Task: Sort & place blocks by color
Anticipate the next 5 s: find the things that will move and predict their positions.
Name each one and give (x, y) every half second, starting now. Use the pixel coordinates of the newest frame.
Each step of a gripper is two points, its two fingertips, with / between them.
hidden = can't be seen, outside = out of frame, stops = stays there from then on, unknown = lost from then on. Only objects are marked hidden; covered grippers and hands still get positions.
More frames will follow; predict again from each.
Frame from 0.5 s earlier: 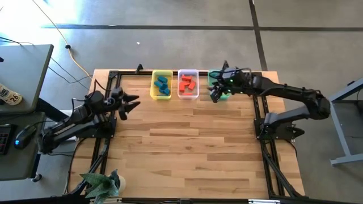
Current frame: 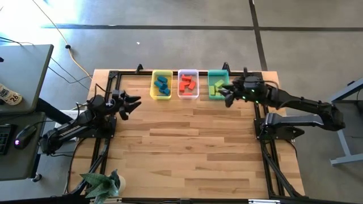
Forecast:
robot's right gripper: (218, 89)/(221, 86) (230, 94)/(232, 91) (232, 98)/(234, 95) (228, 103)/(229, 100) stops

